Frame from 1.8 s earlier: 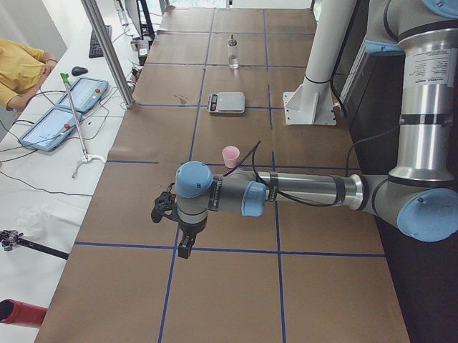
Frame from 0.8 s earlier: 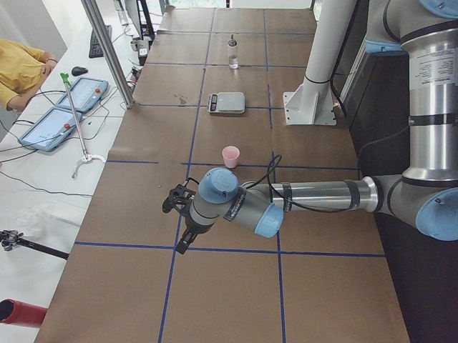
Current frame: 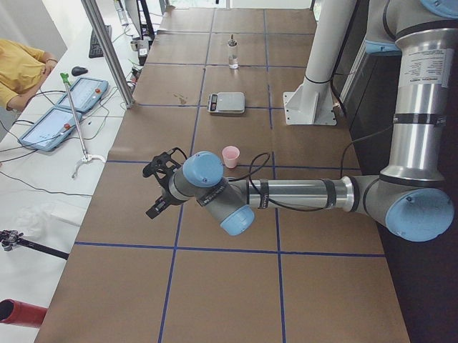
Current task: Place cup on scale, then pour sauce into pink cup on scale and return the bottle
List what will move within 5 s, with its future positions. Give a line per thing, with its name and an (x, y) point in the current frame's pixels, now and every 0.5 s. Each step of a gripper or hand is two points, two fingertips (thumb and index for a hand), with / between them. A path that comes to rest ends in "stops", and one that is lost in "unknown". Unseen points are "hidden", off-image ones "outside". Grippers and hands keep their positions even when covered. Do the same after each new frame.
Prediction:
pink cup: (230, 156) (230, 156) (230, 156) (230, 156) (230, 156) (230, 156) (227, 150) (220, 140) (214, 129) (215, 115) (222, 98)
robot's left gripper: (153, 211)/(173, 193) (170, 185)/(186, 168) (196, 167)/(205, 149) (216, 163)/(222, 147) (222, 166)/(226, 153) (226, 165)/(229, 155) (227, 161)/(228, 159) (226, 156)/(226, 156) (216, 139)/(216, 139) (213, 109)/(213, 109) (224, 92)/(224, 91)

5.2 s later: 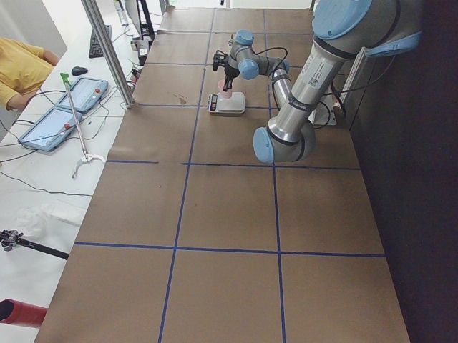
robot's left gripper: (225, 91)/(225, 91) (228, 93)/(228, 93) (229, 94)/(229, 93) (229, 94)/(229, 93) (229, 95)/(230, 89) (217, 102)/(222, 90) (192, 122)/(201, 110) (178, 163)/(185, 149) (172, 206)/(184, 187) (183, 226)/(194, 204) (185, 228)/(196, 207)
robot's right gripper: (223, 9)/(223, 4) (223, 9)/(223, 4) (224, 8)/(224, 4) (225, 8)/(224, 4) (225, 8)/(224, 3) (224, 7)/(223, 2) (223, 5)/(223, 1) (223, 5)/(224, 2) (227, 16)/(228, 12) (237, 31)/(238, 25) (245, 41)/(245, 34)

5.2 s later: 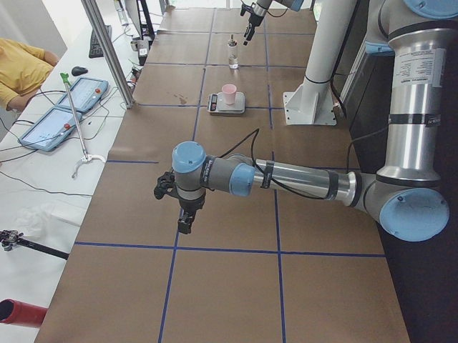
clear glass sauce bottle: (233, 54) (233, 54) (233, 54) (233, 54) (233, 54) (233, 54) (231, 52) (230, 49) (227, 45) (225, 44) (223, 46)
robot's right gripper: (245, 47)/(246, 40) (239, 58)/(239, 51) (235, 60)/(235, 53) (234, 61)/(235, 53) (233, 61)/(234, 54) (233, 61)/(234, 54) (232, 61)/(233, 55) (229, 57)/(230, 52) (226, 52)/(226, 46) (224, 51)/(222, 44) (221, 54)/(220, 47)

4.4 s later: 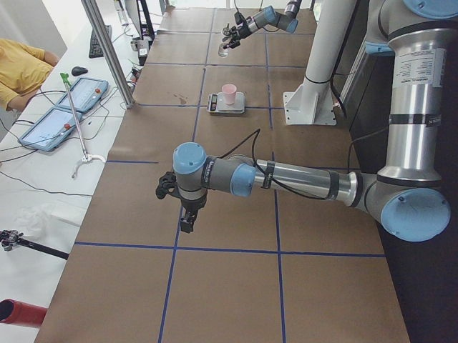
clear glass sauce bottle: (225, 44) (224, 46) (223, 49) (224, 53) (225, 58) (224, 61) (222, 64) (220, 63) (218, 61) stops
hand on the right: outside outside (6, 39)/(0, 44) outside outside outside (46, 62)/(49, 68) (47, 63)/(49, 69) (49, 65)/(49, 70) stops
robot's right gripper: (224, 51)/(223, 44) (222, 54)/(220, 46) (221, 55)/(220, 47) (221, 61)/(219, 52) (227, 68)/(223, 57) (227, 71)/(222, 61) (223, 73)/(219, 63) (219, 70)/(214, 61) (217, 66)/(212, 59) stops

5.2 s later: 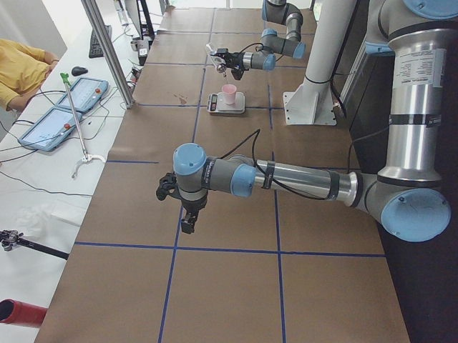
clear glass sauce bottle: (216, 59) (216, 59) (216, 59) (216, 59) (216, 58) (217, 57) (219, 57) (222, 58) (225, 60) (227, 58) (228, 56)
robot's right gripper: (215, 63)/(211, 57) (215, 63)/(211, 57) (215, 63)/(211, 57) (215, 63)/(211, 57) (215, 63)/(211, 57) (216, 63)/(212, 55) (219, 63)/(215, 53) (223, 67)/(219, 56) (225, 68)/(222, 59) (226, 66)/(225, 60) (228, 61)/(228, 55)

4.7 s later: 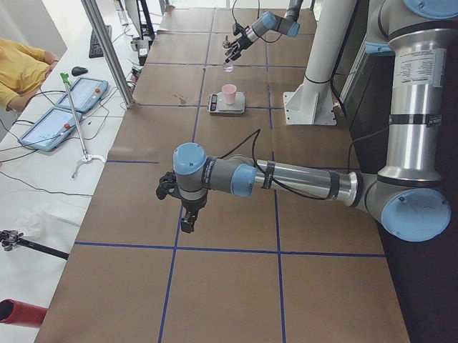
robot's right gripper: (227, 64)/(226, 58) (228, 61)/(228, 55) (228, 62)/(229, 57) (228, 63)/(229, 57) (228, 63)/(229, 57) (228, 63)/(229, 58) (229, 64)/(230, 56) (231, 66)/(232, 58) (239, 68)/(239, 60) (244, 61)/(243, 54) (236, 43)/(235, 36)

